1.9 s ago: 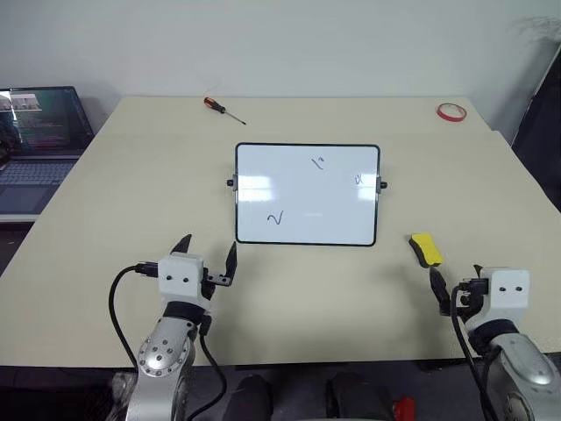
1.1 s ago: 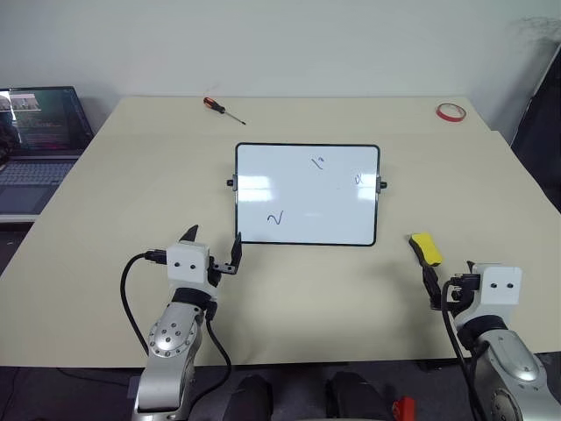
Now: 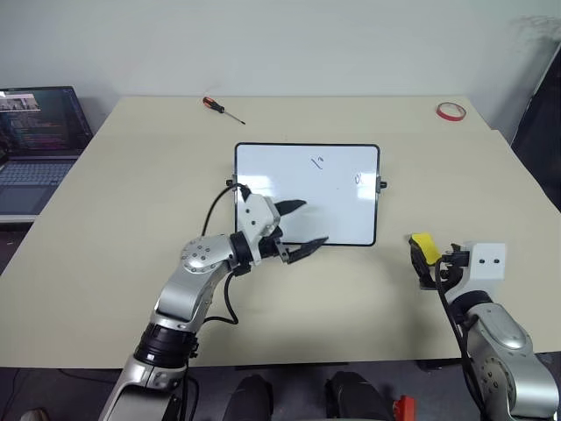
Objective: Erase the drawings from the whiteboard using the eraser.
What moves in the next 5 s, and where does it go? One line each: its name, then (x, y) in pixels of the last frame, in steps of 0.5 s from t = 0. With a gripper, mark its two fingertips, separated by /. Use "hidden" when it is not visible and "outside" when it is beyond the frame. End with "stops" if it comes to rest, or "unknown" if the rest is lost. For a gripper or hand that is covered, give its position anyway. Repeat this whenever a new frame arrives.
yellow and black eraser: (425, 250) (425, 250) (429, 248) (426, 247) (425, 247) (425, 247) (425, 245) (423, 238) (422, 231) (415, 200) (393, 166)
left gripper: (307, 203)/(329, 238) (345, 237)/(352, 279) (346, 235)/(353, 277) (345, 233)/(352, 275) (344, 232)/(352, 274) (344, 231)/(352, 273) (343, 226)/(352, 268) (341, 214)/(351, 257) (338, 202)/(351, 246) (309, 191)/(332, 224) (297, 184)/(324, 213)
right gripper: (410, 239)/(451, 243) (398, 244)/(437, 245) (402, 242)/(441, 243) (405, 240)/(435, 240) (404, 238)/(434, 238) (404, 238)/(433, 237) (404, 237)/(433, 236) (406, 230)/(433, 231) (407, 223)/(432, 226) (400, 192)/(426, 196) (377, 160)/(403, 162)

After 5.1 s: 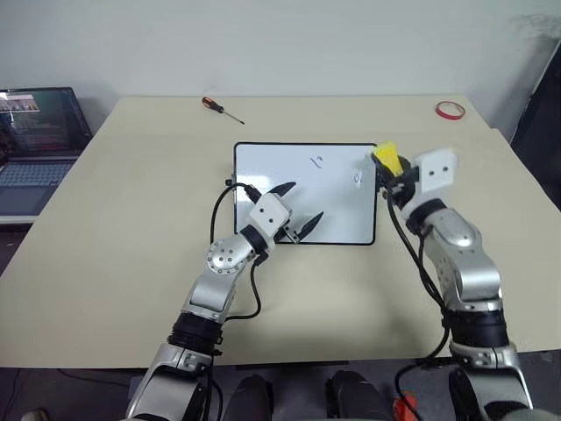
yellow and black eraser: (387, 160) (374, 172) (369, 196) (372, 211) (373, 219) (354, 197) (330, 171) (314, 164) (321, 160) (346, 184) (341, 191)
left gripper: (296, 182)/(323, 211) (299, 180)/(326, 209) (300, 178)/(327, 208) (301, 179)/(328, 209) (301, 182)/(328, 210) (297, 181)/(325, 210) (293, 179)/(321, 208) (292, 179)/(321, 208) (293, 179)/(321, 208) (293, 179)/(322, 207) (273, 197)/(304, 222)
right gripper: (372, 154)/(398, 155) (360, 170)/(383, 164) (356, 195)/(378, 186) (359, 210)/(381, 202) (359, 218)/(382, 211) (340, 196)/(361, 188) (317, 173)/(336, 163) (302, 167)/(321, 155) (309, 163)/(328, 152) (335, 187)/(353, 175) (329, 194)/(348, 182)

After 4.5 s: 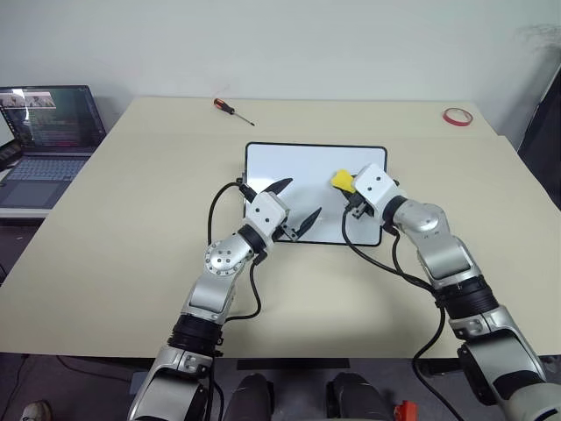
yellow and black eraser: (346, 184) (341, 191) (336, 198) (318, 203) (297, 201) (276, 213) (292, 206) (295, 217) (291, 224) (293, 208) (352, 199)
left gripper: (293, 179)/(322, 207) (273, 197)/(304, 222) (253, 215)/(287, 236) (238, 229)/(273, 248) (236, 227)/(272, 246) (234, 225)/(271, 244) (240, 222)/(276, 241) (246, 223)/(282, 243) (247, 223)/(282, 244) (248, 224)/(283, 244) (278, 207)/(306, 233)
right gripper: (335, 187)/(353, 175) (329, 194)/(348, 182) (324, 201)/(342, 189) (305, 207)/(323, 194) (287, 206)/(303, 192) (268, 219)/(282, 204) (283, 211)/(298, 197) (288, 223)/(300, 208) (284, 230)/(296, 215) (284, 213)/(298, 199) (340, 200)/(360, 191)

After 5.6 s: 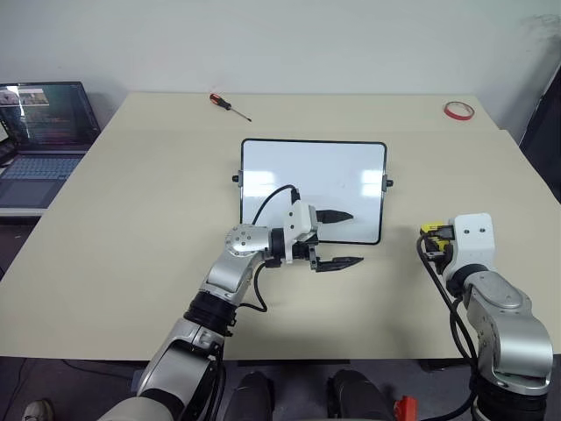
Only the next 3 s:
yellow and black eraser: (436, 237) (437, 246) (436, 249) stops
left gripper: (354, 217)/(364, 259) (357, 229)/(364, 272) (355, 233)/(362, 275) (353, 237)/(361, 278) (301, 207)/(322, 239) (221, 210)/(259, 225) (222, 224)/(262, 237)
right gripper: (423, 239)/(445, 233) (421, 243)/(448, 240) (419, 245)/(448, 242) (416, 247)/(448, 244) (423, 230)/(465, 229) (432, 244)/(481, 241) (436, 269)/(486, 266)

